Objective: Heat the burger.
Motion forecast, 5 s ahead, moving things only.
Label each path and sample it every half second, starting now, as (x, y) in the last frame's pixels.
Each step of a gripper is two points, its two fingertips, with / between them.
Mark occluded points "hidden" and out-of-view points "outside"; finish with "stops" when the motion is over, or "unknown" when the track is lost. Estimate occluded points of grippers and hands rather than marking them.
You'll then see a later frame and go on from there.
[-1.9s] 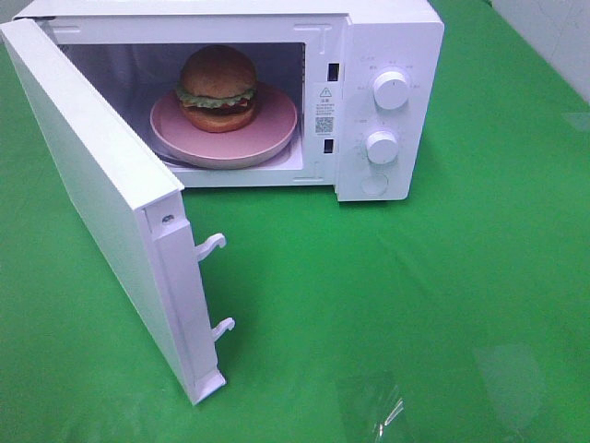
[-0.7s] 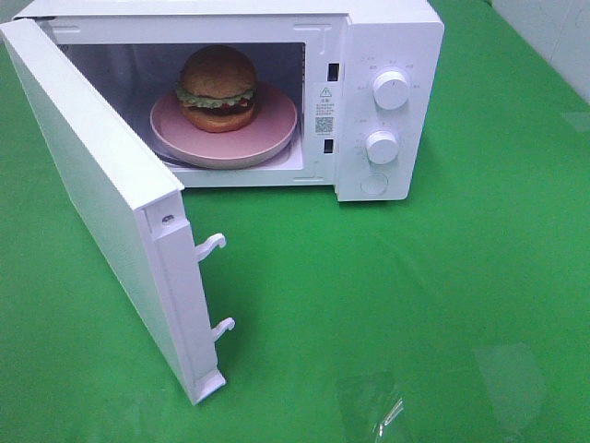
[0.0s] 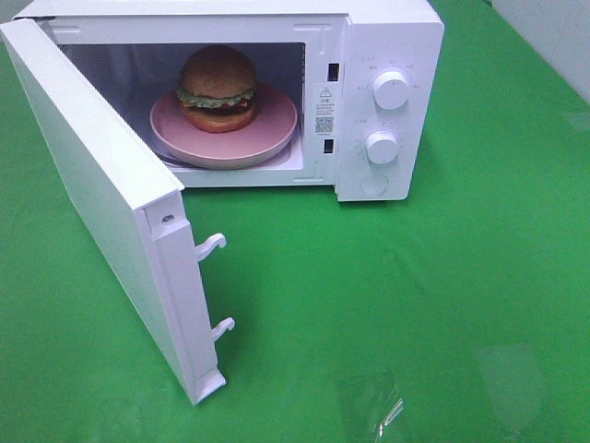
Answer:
white microwave door: (112, 199) (112, 199) (112, 199) (112, 199) (112, 199) (112, 199) (112, 199) (112, 199) (127, 190) (151, 176) (171, 152)
left gripper: outside outside outside outside outside outside outside outside outside (116, 162)/(124, 214) (152, 146)/(165, 194)

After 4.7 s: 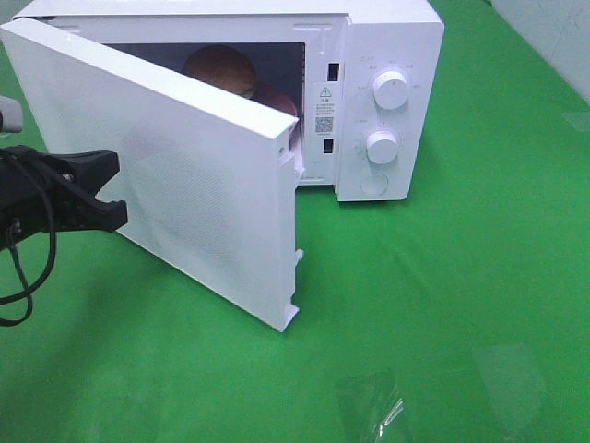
white microwave door: (160, 170) (178, 140) (189, 120) (188, 115) stops
left gripper: (116, 162)/(124, 214) (177, 135)/(192, 181) (230, 110)/(252, 150) (267, 103)/(289, 139) (294, 123)/(316, 156) (299, 194)/(308, 226) (210, 223)/(211, 269) outside outside outside outside

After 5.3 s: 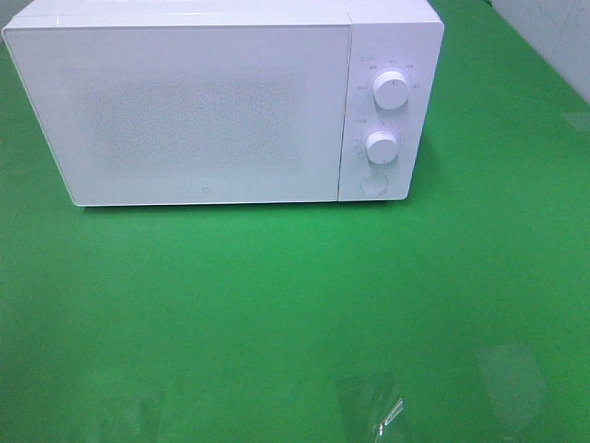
right gripper: outside outside outside outside outside outside outside outside outside (556, 145)/(554, 105) (514, 135)/(525, 92)

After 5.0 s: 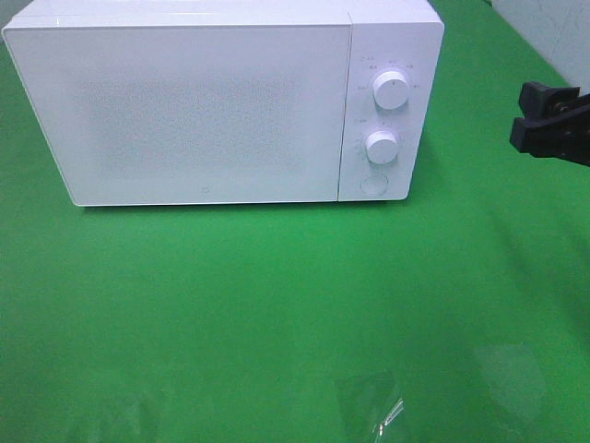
right gripper: (514, 135)/(525, 92) (439, 166)/(462, 121) (392, 166)/(427, 136) (363, 145)/(411, 142) (355, 141)/(405, 144) (351, 148)/(402, 150) (348, 153)/(400, 154) (351, 144)/(400, 147) (363, 142)/(397, 150) (370, 137)/(392, 157) (379, 133)/(382, 162)

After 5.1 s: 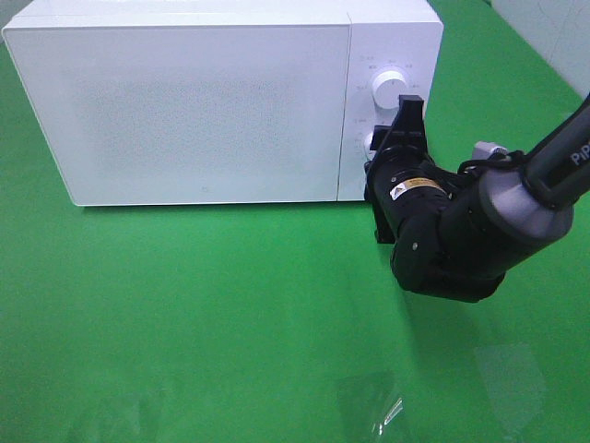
right gripper: (381, 133)/(380, 162) (381, 133)/(380, 162) (378, 134)/(380, 160) (369, 140)/(381, 151) (360, 146)/(383, 142) (356, 178)/(383, 159) (435, 238)/(461, 199) (533, 281)/(554, 291) outside outside outside

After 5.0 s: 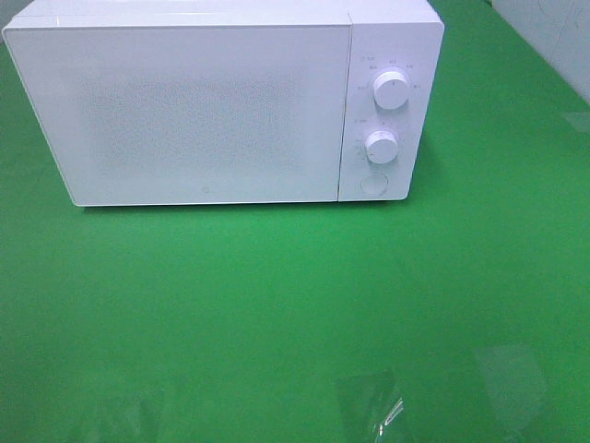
right gripper: outside outside outside outside outside outside (435, 159)/(438, 187) (426, 163)/(428, 191) (413, 175)/(416, 200) (414, 201)/(418, 220) (384, 205)/(387, 224)

